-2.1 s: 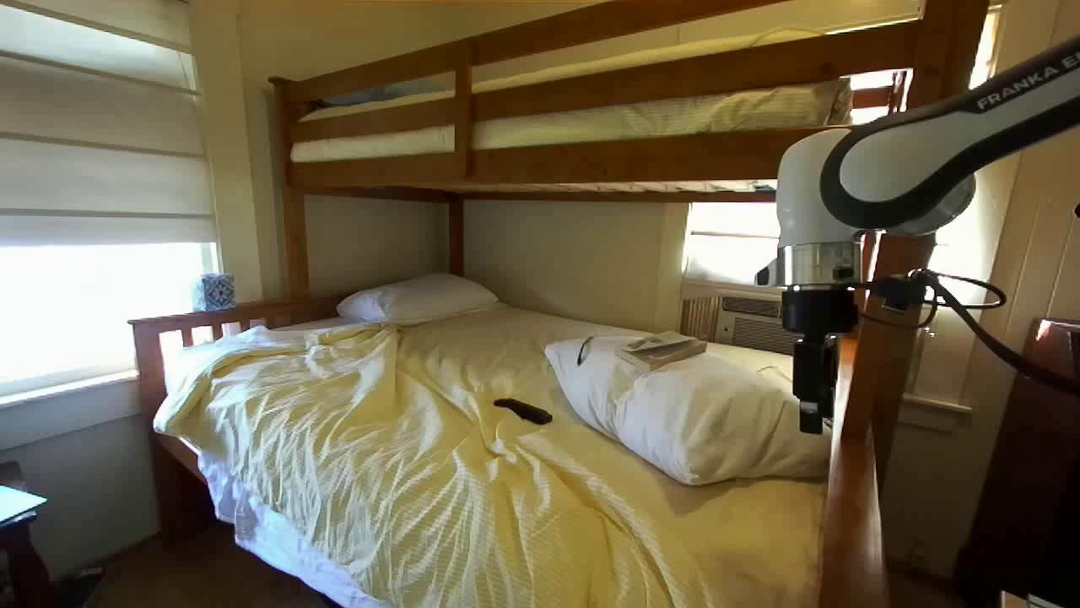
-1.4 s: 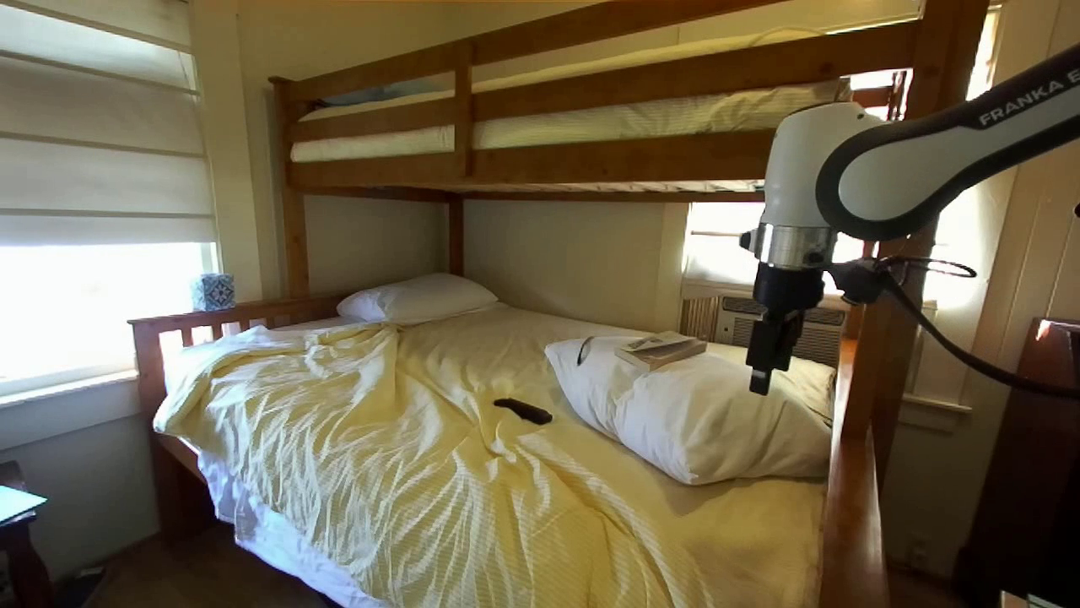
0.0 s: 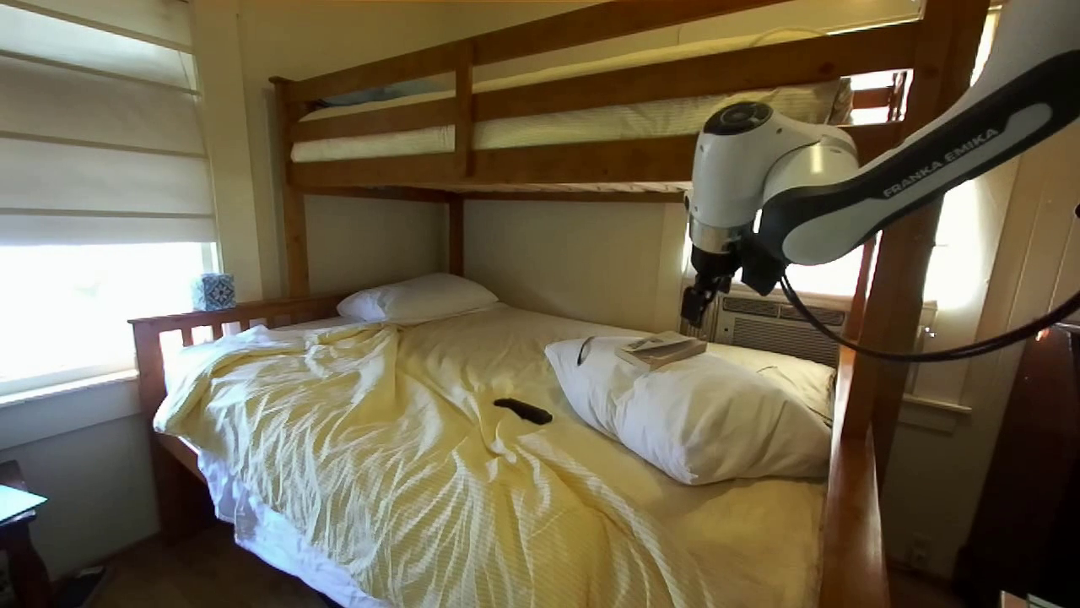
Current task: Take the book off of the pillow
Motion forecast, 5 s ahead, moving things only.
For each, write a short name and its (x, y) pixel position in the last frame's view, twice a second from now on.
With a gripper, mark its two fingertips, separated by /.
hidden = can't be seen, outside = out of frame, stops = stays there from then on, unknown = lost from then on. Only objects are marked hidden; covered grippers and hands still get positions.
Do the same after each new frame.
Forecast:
gripper: (720, 291)/(695, 323) (682, 287)/(666, 324) (681, 312)/(667, 348) (682, 315)/(666, 351) (659, 334)/(638, 365) (651, 335)/(629, 365) (653, 347)/(633, 376) (660, 340)/(641, 369) (651, 339)/(634, 370) (651, 344)/(637, 377) (651, 334)/(639, 366)

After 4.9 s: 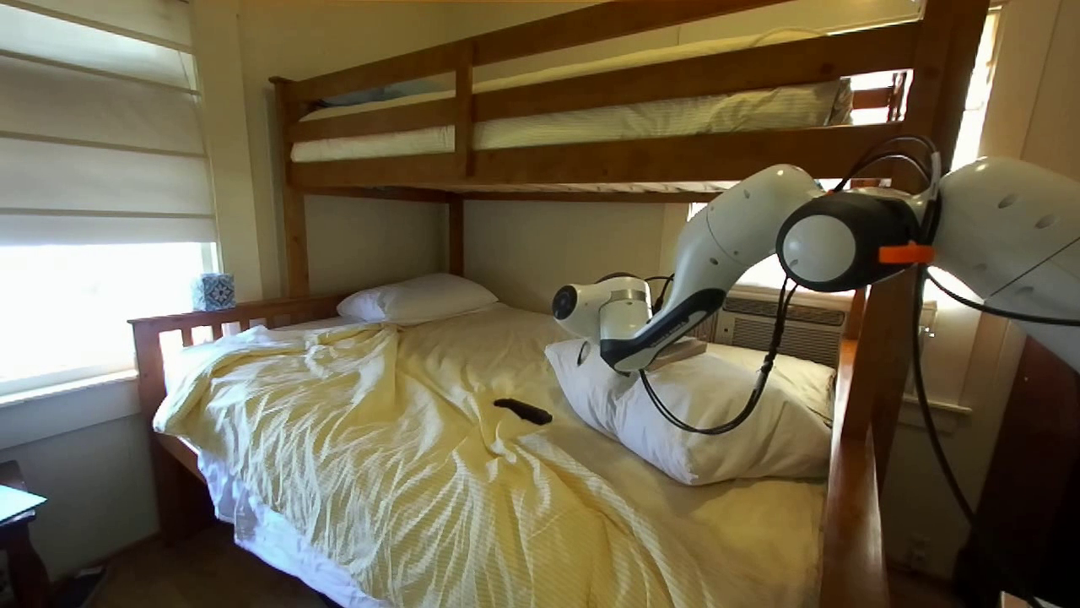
paperback book: (661, 350) (661, 350) (661, 347) (663, 347) (663, 348) (650, 345) (594, 337) (517, 337) (499, 353) (495, 374) (474, 417)
gripper: (651, 334)/(639, 366) (655, 341)/(642, 373) (658, 320)/(643, 350) (657, 317)/(642, 347) (657, 336)/(646, 358) (651, 336)/(645, 344) (595, 326)/(589, 333) (517, 317)/(511, 324) (504, 332)/(498, 340) (492, 346)/(487, 353) (464, 399)/(461, 408)

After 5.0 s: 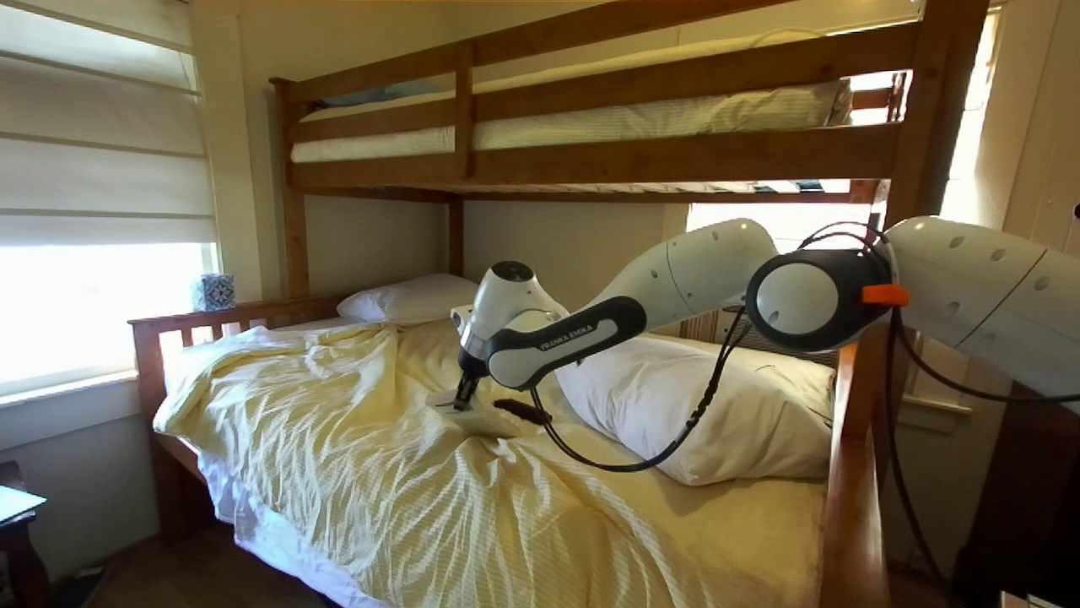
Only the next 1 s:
paperback book: (474, 417) (468, 433) (462, 449)
gripper: (464, 399)/(461, 408) (443, 416)/(438, 433) (417, 371)/(405, 393)

